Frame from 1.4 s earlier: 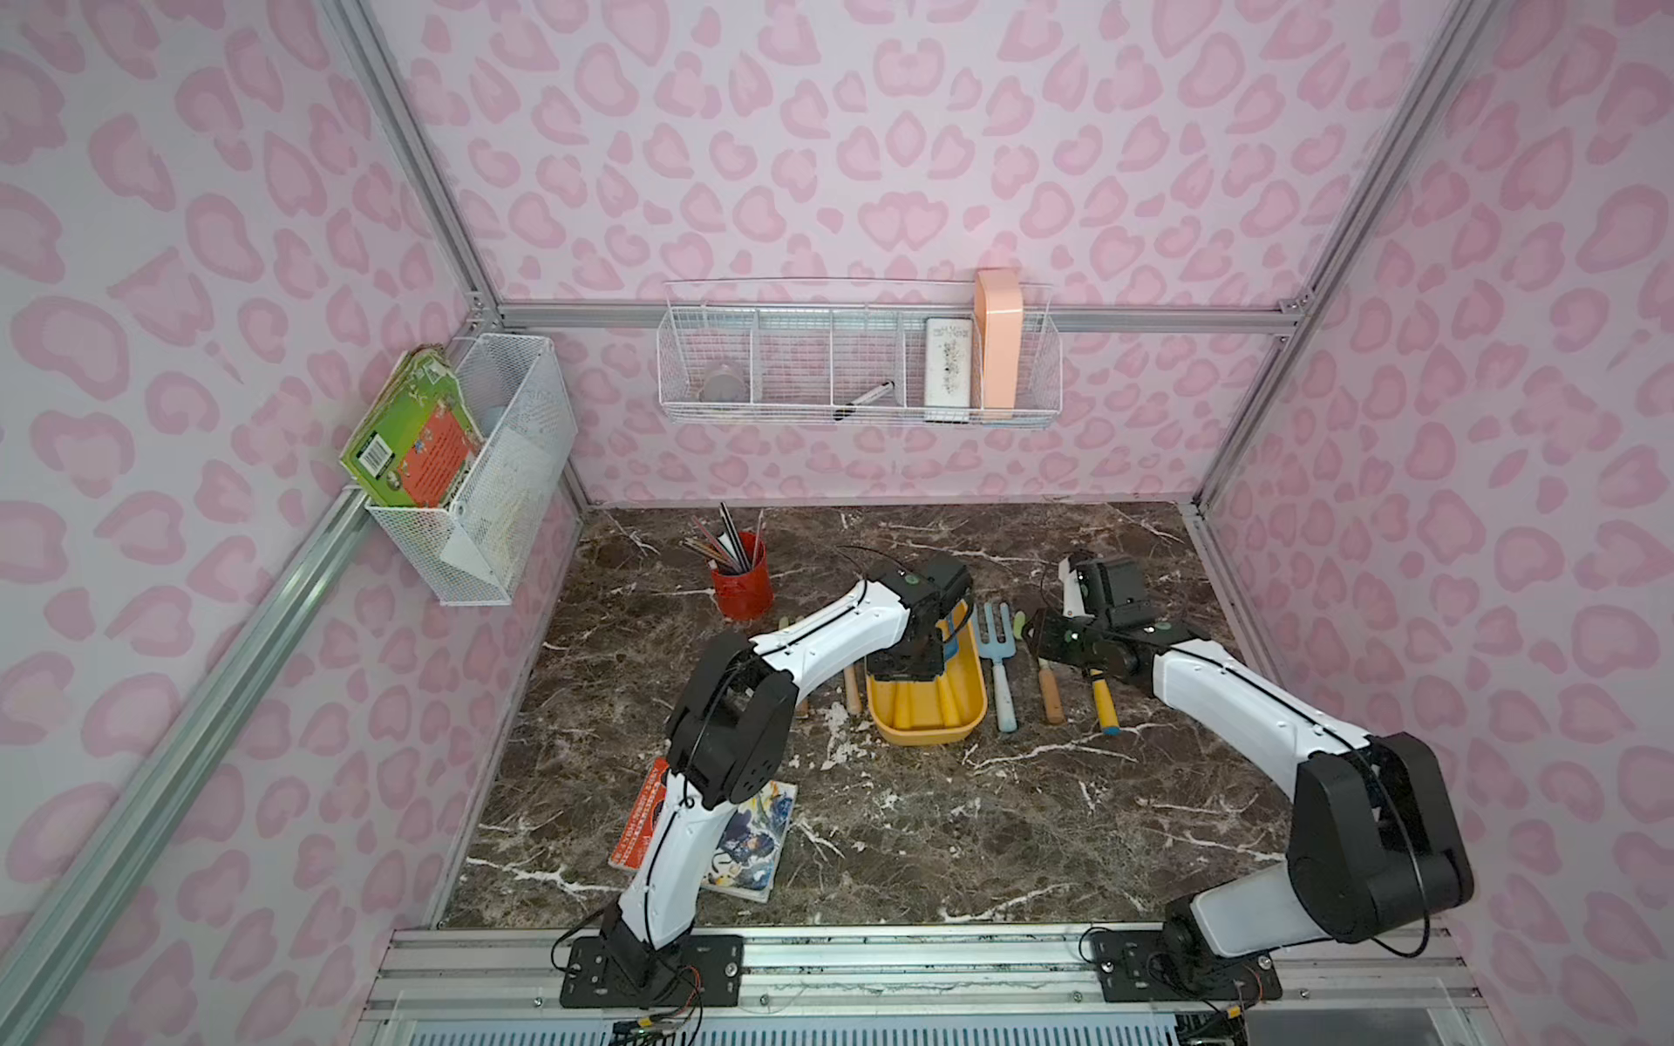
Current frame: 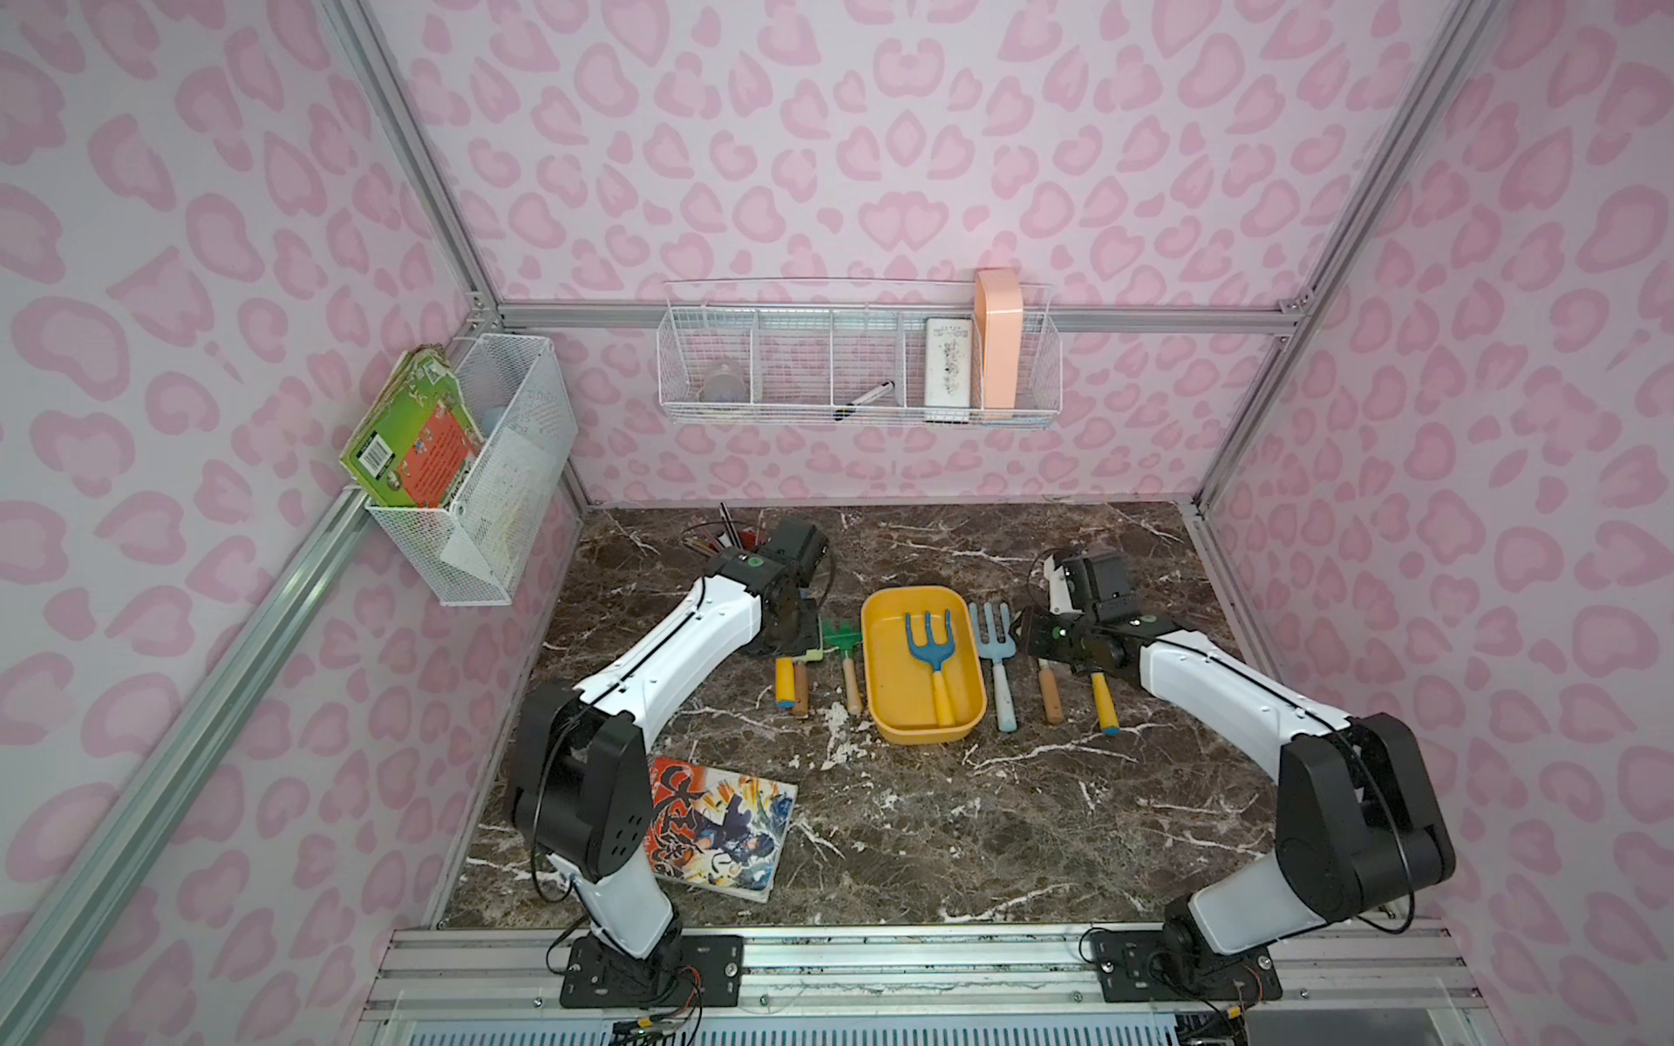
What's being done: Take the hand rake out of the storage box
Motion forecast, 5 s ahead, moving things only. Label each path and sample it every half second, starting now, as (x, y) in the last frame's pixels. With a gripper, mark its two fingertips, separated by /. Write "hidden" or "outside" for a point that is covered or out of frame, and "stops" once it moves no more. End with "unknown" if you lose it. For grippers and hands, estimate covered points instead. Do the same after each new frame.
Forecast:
blue hand rake with yellow handle: (787, 651) (750, 668) stops
robot's left gripper: (780, 646)/(794, 645) (747, 674)/(760, 673) (739, 678)/(751, 677) (742, 681)/(754, 680) (749, 685)/(761, 684) (739, 677)/(762, 675) (807, 662)/(833, 659) (902, 664)/(927, 664) (920, 685)/(946, 685) (927, 685)/(945, 685) (931, 674)/(943, 674)

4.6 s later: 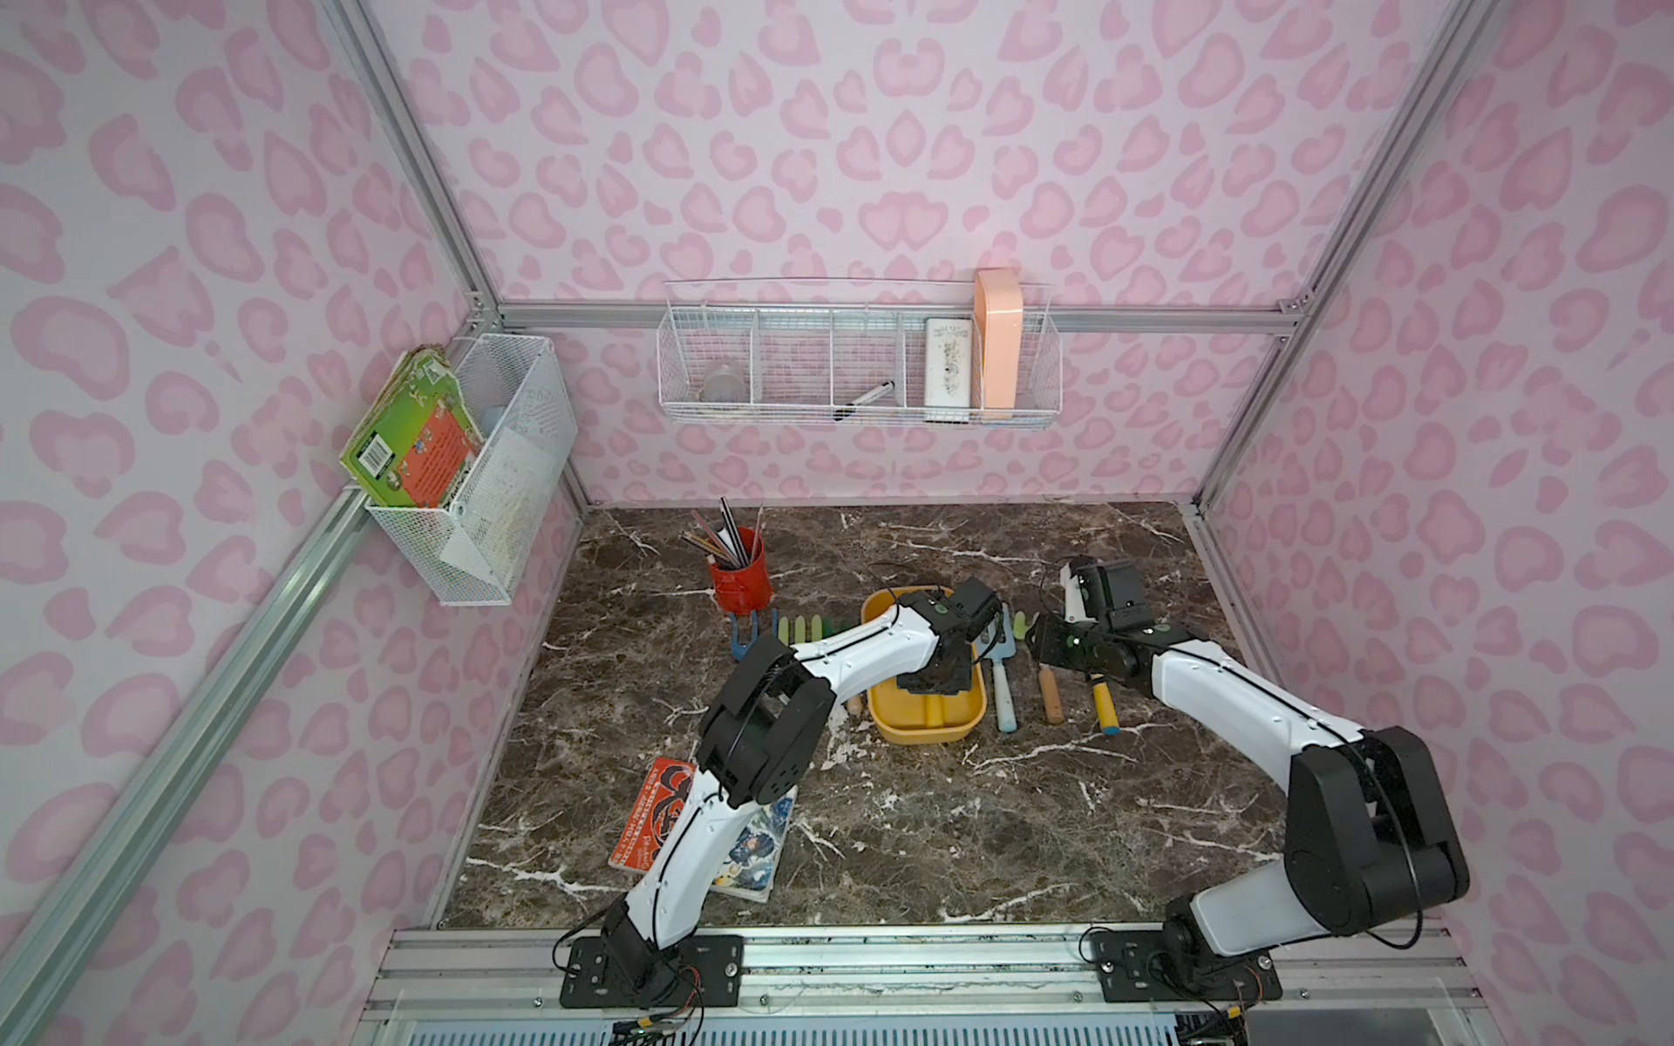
blue hand rake with yellow handle: (934, 669) (897, 662) (861, 654) (738, 669) (701, 677) stops
robot's left gripper: (928, 684)/(943, 685) (930, 666)/(942, 667) (859, 649)/(871, 650) (735, 670)/(747, 671) (698, 684)/(711, 684) (695, 680)/(707, 679) (698, 683)/(710, 682) (698, 683)/(710, 683) (682, 650)/(709, 647) (640, 651)/(706, 638) (644, 667)/(707, 660)
robot's right gripper: (1027, 638)/(1052, 644) (1028, 637)/(1053, 643) (1026, 626)/(1051, 631) (1010, 621)/(1035, 625) (999, 627)/(1024, 630) (996, 628)/(1020, 631) (996, 629)/(1020, 632) (996, 631)/(1021, 634) (1006, 624)/(1036, 628) (1126, 613)/(1189, 628) (1134, 643)/(1199, 655)

